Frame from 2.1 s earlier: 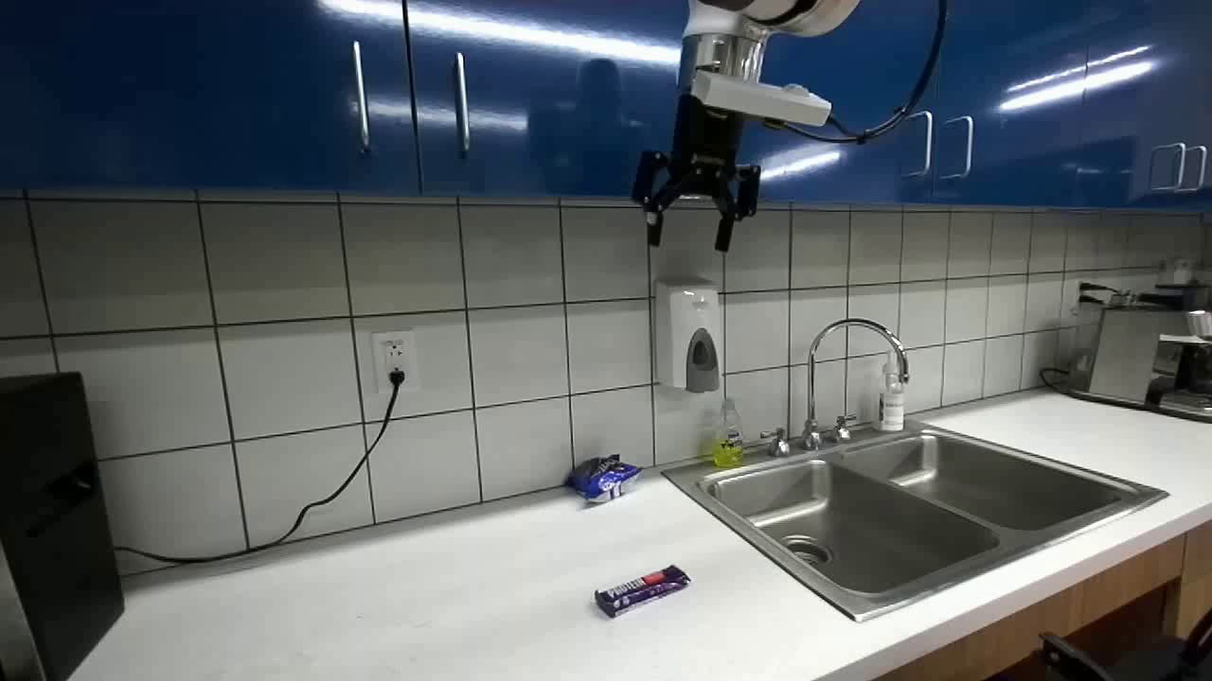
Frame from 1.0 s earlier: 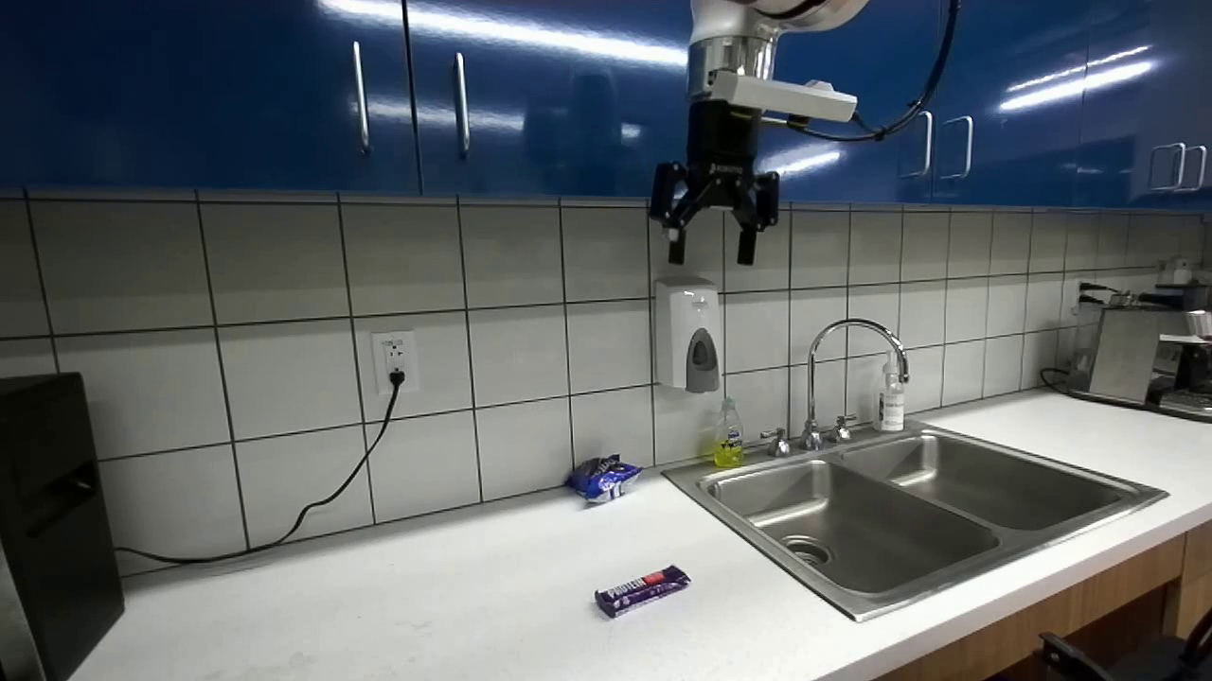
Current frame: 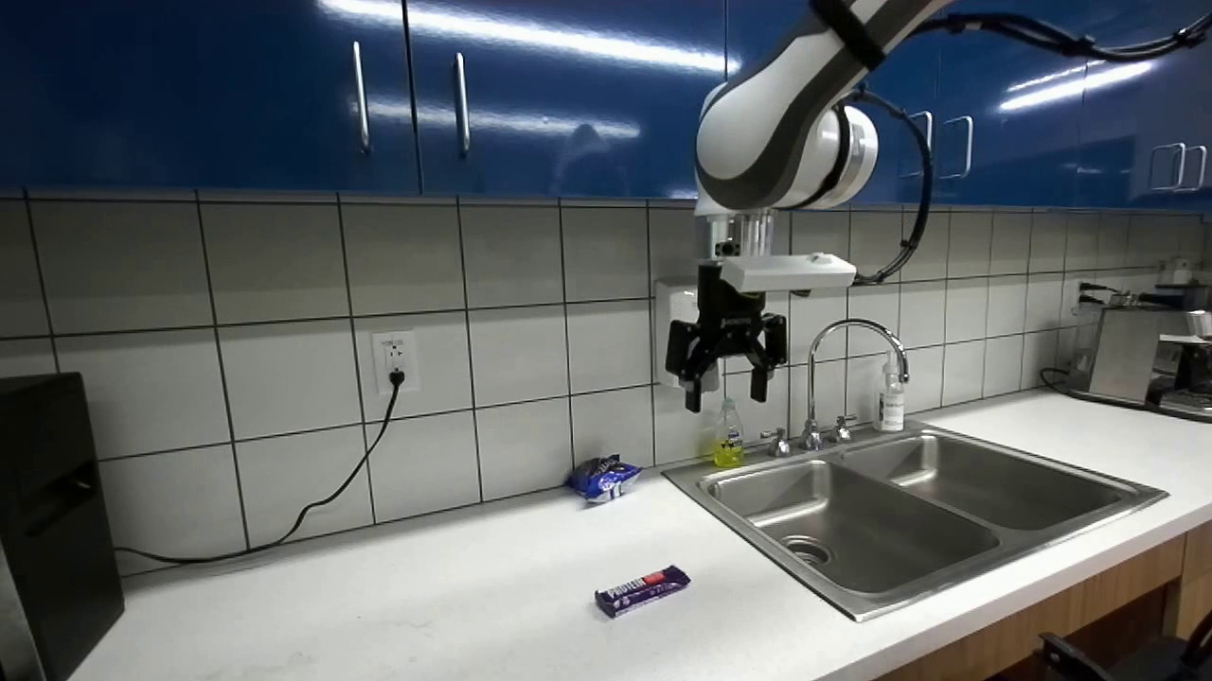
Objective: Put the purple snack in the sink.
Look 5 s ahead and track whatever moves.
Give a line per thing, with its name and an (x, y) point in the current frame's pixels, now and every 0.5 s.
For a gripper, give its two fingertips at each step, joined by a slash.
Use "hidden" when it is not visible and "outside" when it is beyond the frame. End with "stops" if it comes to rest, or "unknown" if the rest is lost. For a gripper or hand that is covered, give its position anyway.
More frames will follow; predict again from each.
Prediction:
gripper: (754, 398)/(697, 409) (731, 469)/(676, 481) (697, 509)/(644, 521) (681, 526)/(632, 543) (680, 537)/(632, 556) (681, 537)/(632, 556) (681, 539)/(633, 560) (680, 544)/(641, 571) (672, 537)/(647, 570) (658, 550)/(650, 586) (653, 549)/(663, 584)

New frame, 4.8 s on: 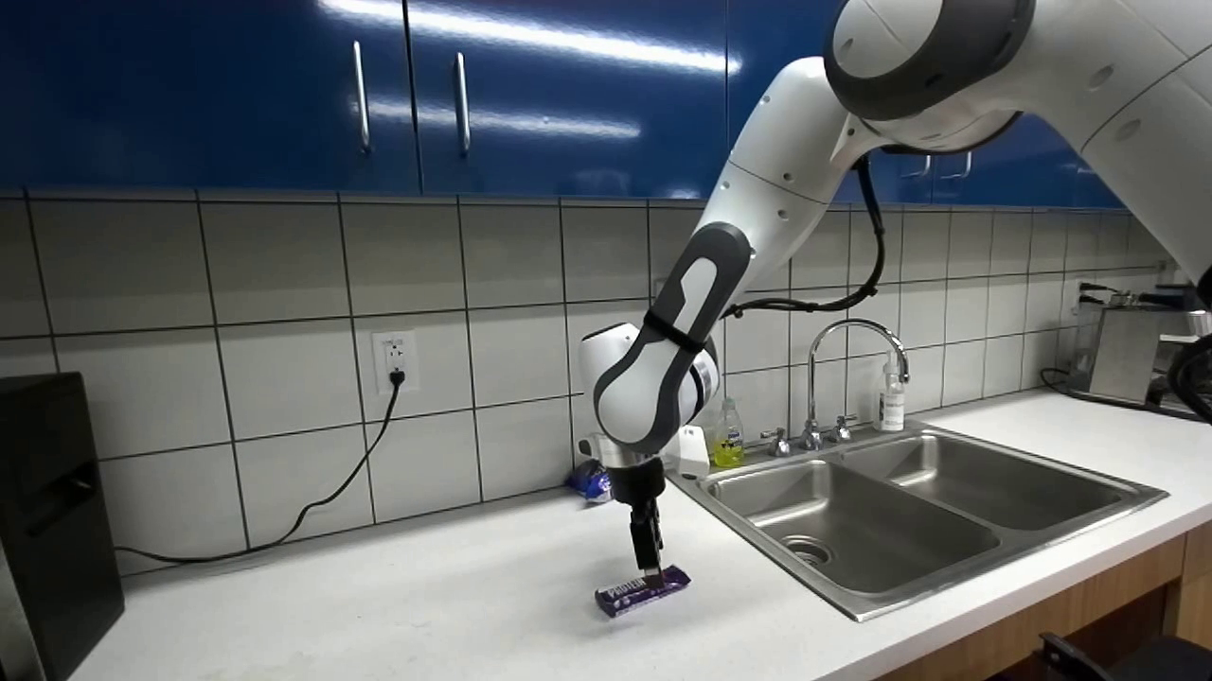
gripper: (654, 549)/(658, 584) (651, 553)/(669, 585) (646, 553)/(671, 581) (647, 555)/(672, 583) (647, 562)/(669, 591) (643, 560)/(664, 590) (638, 565)/(658, 595) (636, 568)/(656, 598) (636, 571)/(656, 601) (637, 573)/(656, 602) (644, 585)/(652, 598)

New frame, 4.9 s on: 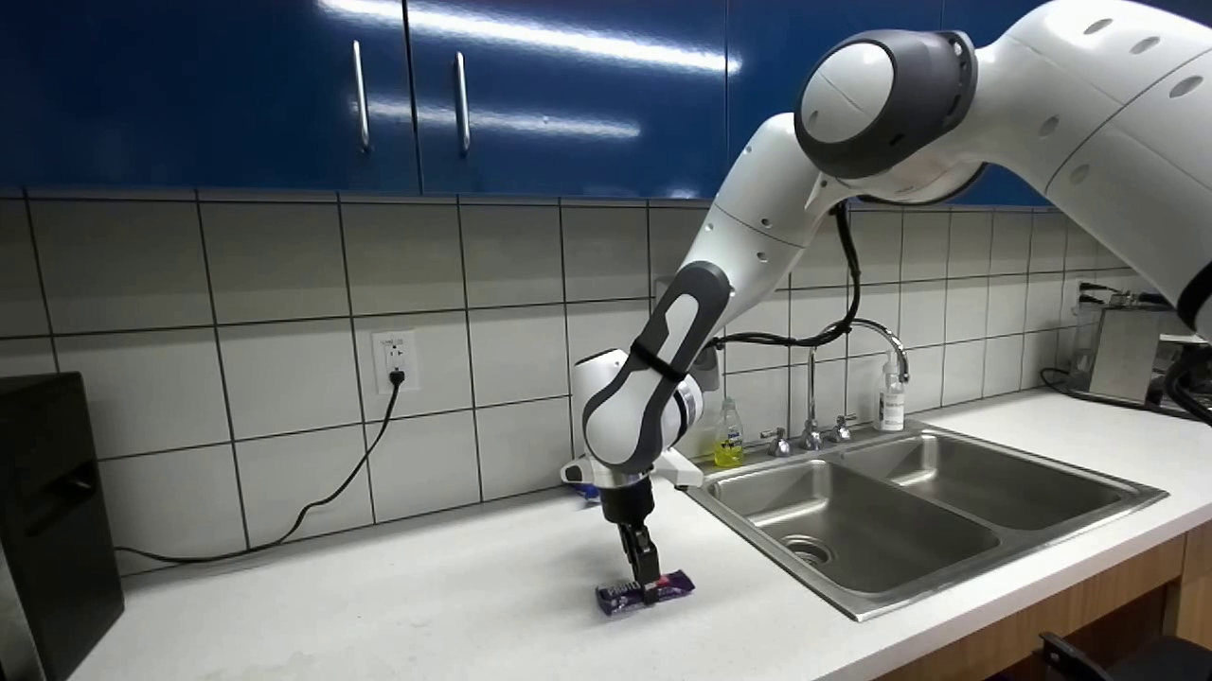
purple protein bar: (644, 592) (646, 592) (646, 590) (637, 569) (631, 556) (625, 546) (636, 530) (659, 517) (706, 508) (760, 504) (802, 493)
gripper: (643, 584)/(653, 599) (645, 585)/(653, 597) (644, 583)/(653, 595) (635, 563)/(642, 574) (632, 552)/(634, 565) (630, 541)/(624, 554) (638, 528)/(623, 538) (664, 512)/(646, 520) (712, 503)/(693, 508) (766, 496)/(746, 499) (818, 486)/(797, 488)

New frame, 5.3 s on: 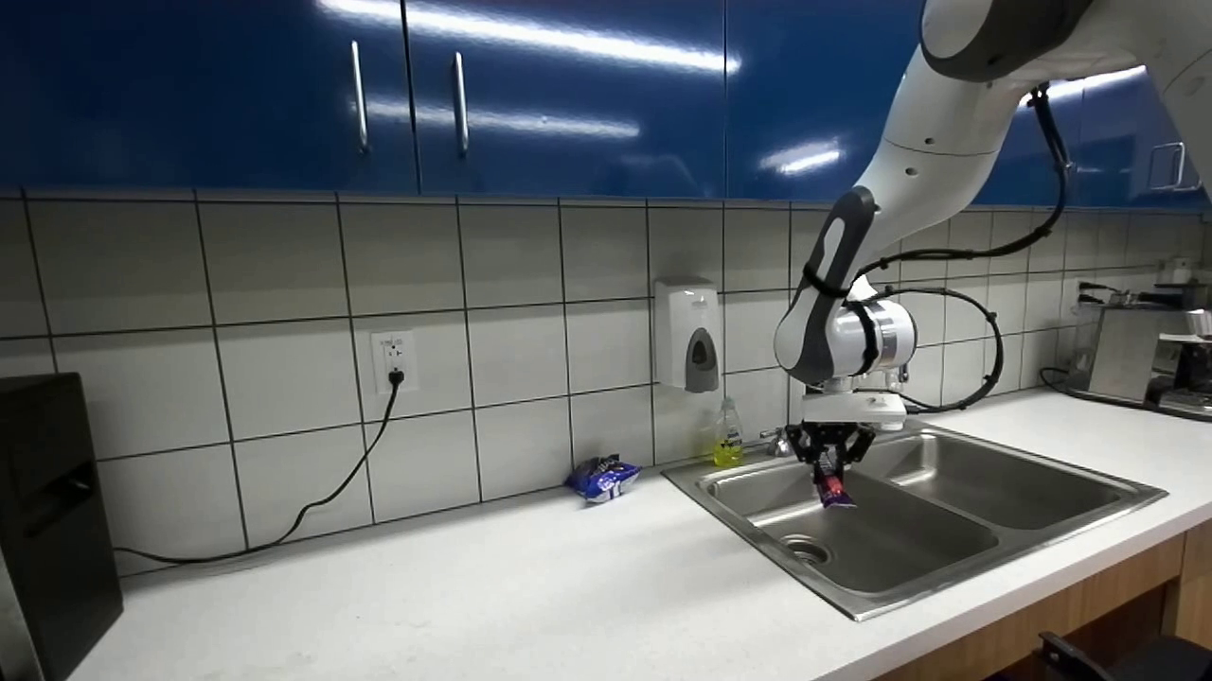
purple protein bar: (829, 486) (829, 509) (828, 532) (828, 550) (828, 561) (828, 572) (829, 586) stops
gripper: (837, 480)/(817, 481) (838, 499)/(818, 499) (837, 529)/(818, 530) (837, 552)/(817, 554) (837, 568)/(817, 569) (837, 577)/(818, 579) (838, 580)/(812, 583) (839, 560)/(792, 565) (849, 533)/(800, 538) (873, 484)/(822, 492) (842, 470)/(795, 484)

